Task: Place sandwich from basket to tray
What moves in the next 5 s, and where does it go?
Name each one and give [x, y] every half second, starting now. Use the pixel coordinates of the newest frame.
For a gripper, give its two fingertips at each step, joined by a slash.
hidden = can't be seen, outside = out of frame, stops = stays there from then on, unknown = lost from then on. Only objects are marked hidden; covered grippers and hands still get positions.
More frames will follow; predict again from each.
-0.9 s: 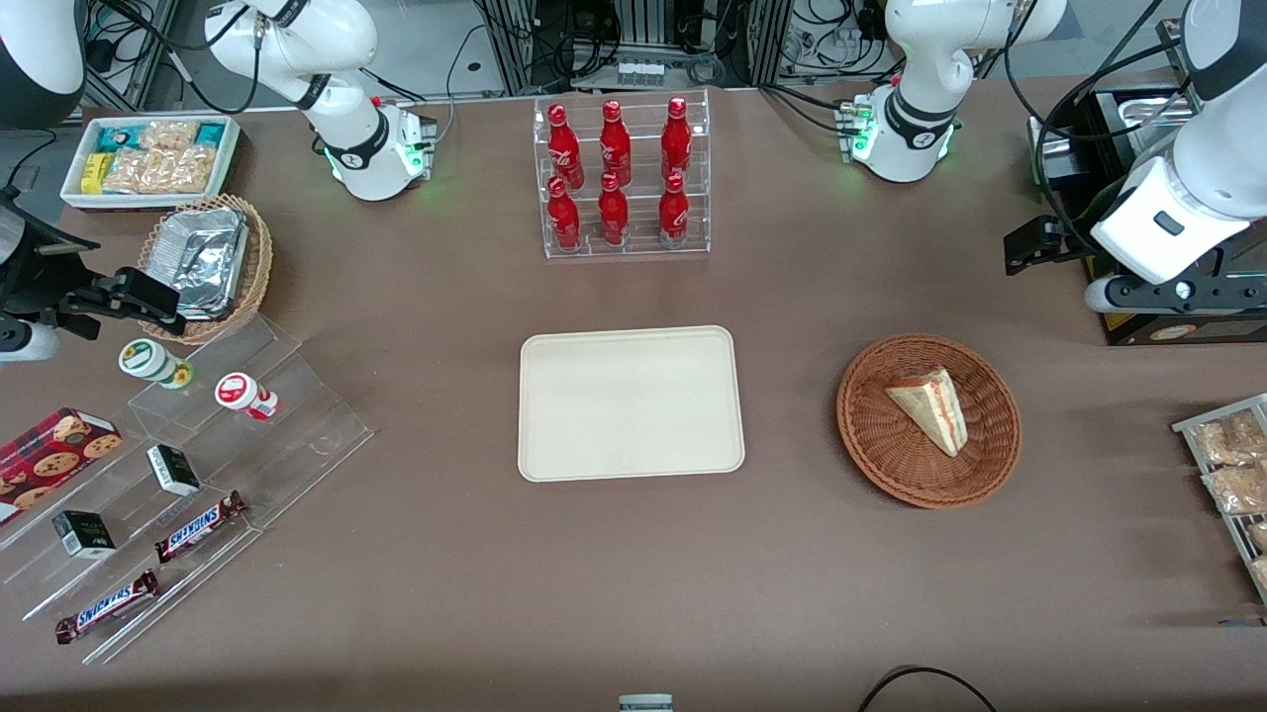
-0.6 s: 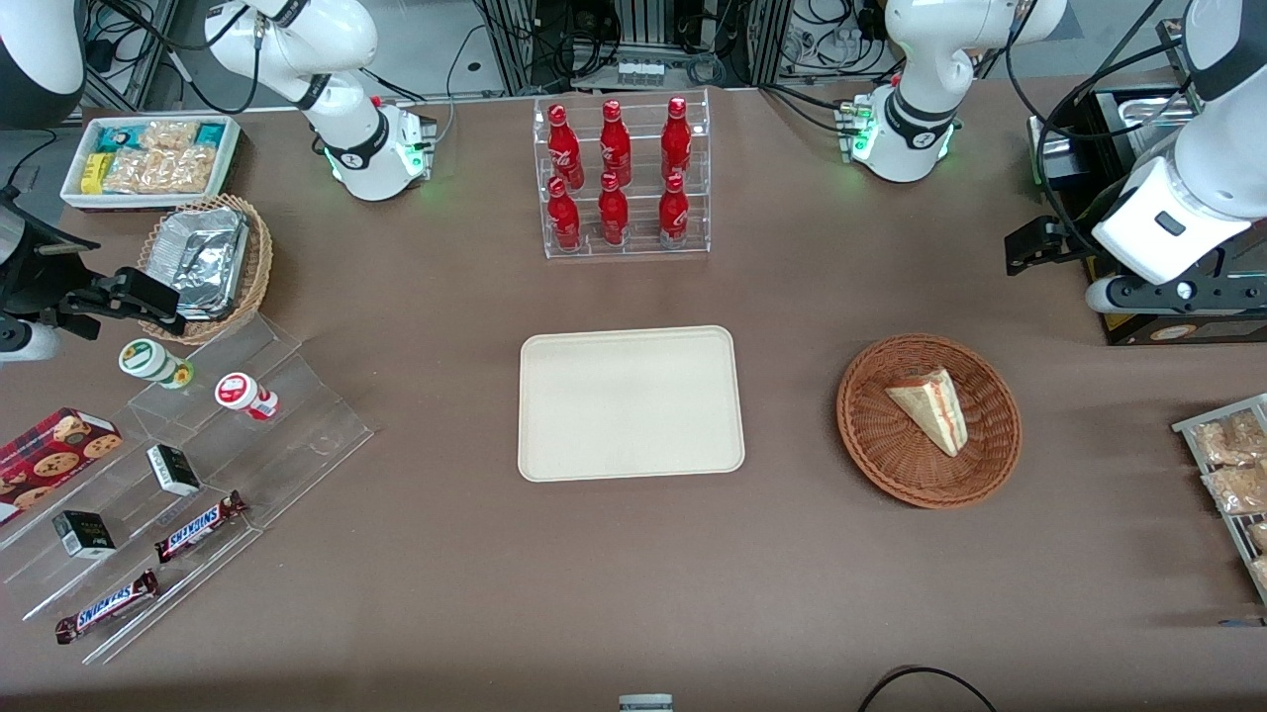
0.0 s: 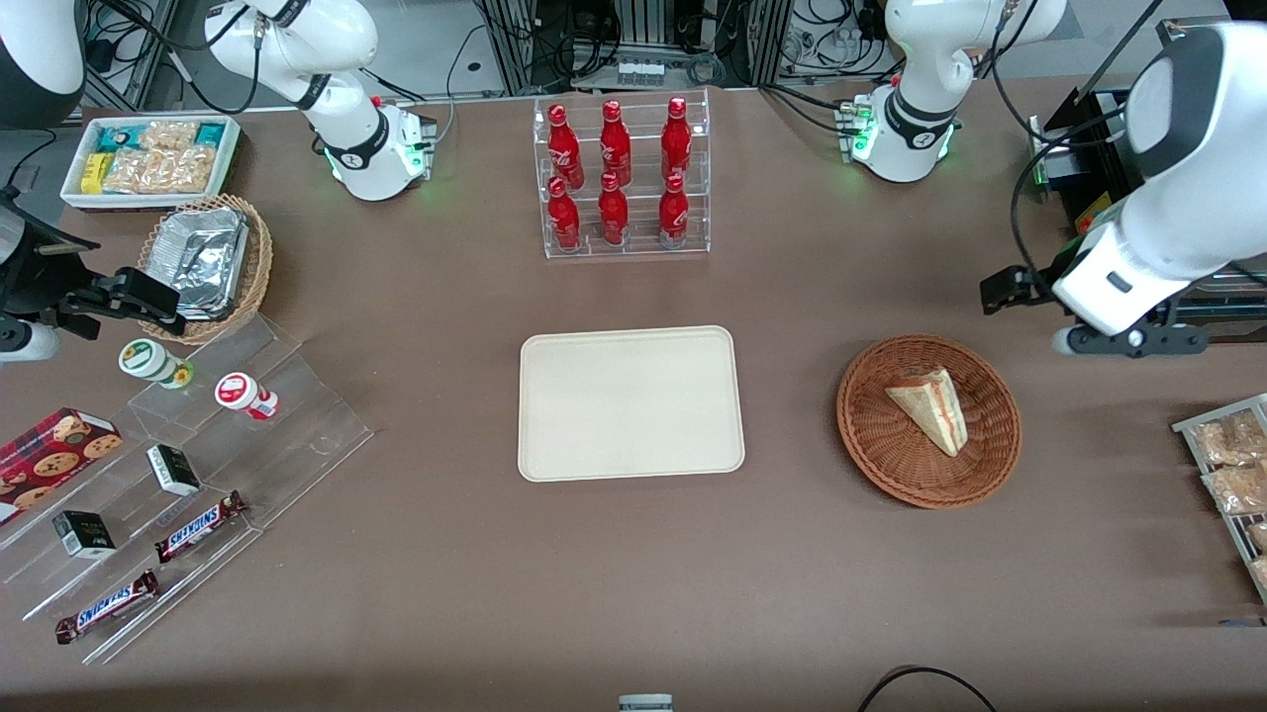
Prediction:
triangular sandwich: [930, 407] [930, 407] [930, 407] [930, 407] [930, 407] [930, 407] [930, 407] [934, 406] [898, 401] [823, 399] [737, 398]
gripper: [991, 305]/[1065, 305] [953, 345]/[1018, 344] [936, 366]/[995, 358] [934, 387]/[983, 363] [926, 391]/[970, 361] [919, 401]/[960, 370] [914, 401]/[949, 373] [926, 392]/[938, 382] [910, 381]/[918, 376] [818, 369]/[827, 366] [732, 368]/[741, 366]

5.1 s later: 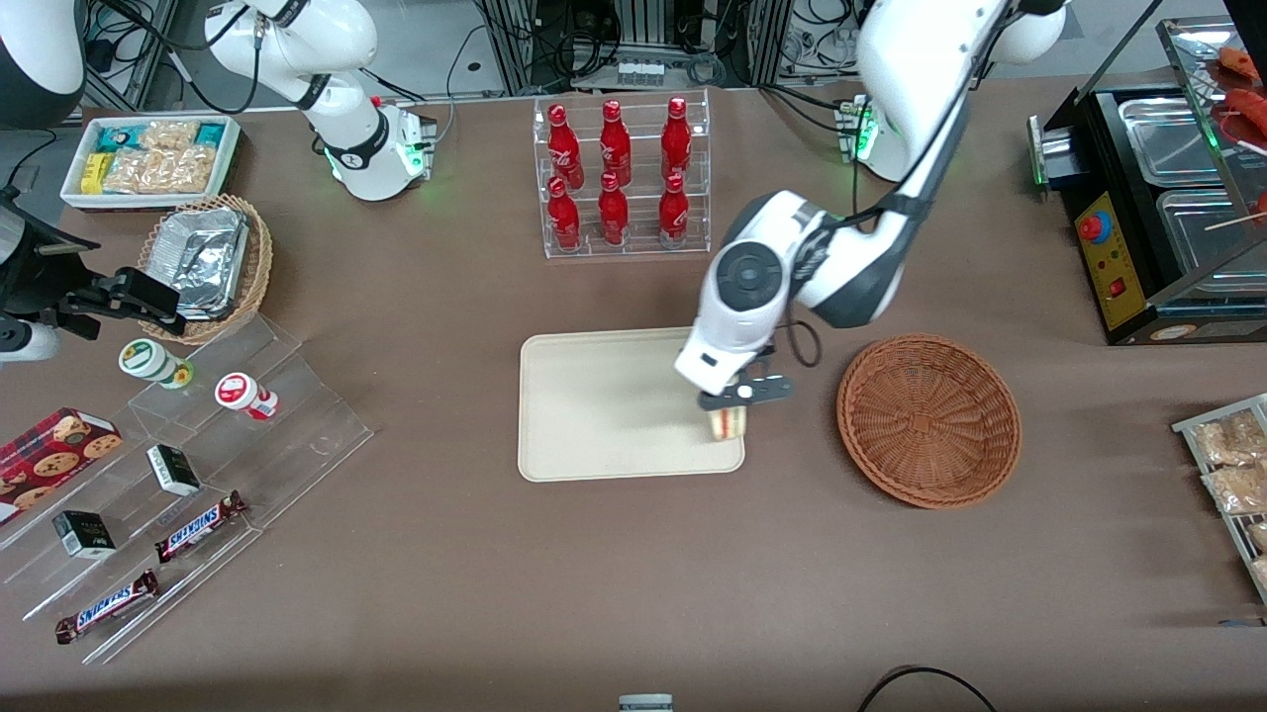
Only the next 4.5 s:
triangular sandwich: [725, 398] [657, 395] [628, 393] stops
gripper: [720, 368]/[729, 366] [649, 366]/[658, 364] [621, 367]/[630, 366] [623, 368]/[631, 366] [621, 370]/[636, 366] [594, 376]/[644, 363] [601, 365]/[657, 351] [662, 365]/[725, 352] [791, 358]/[859, 354] [912, 323]/[983, 330]

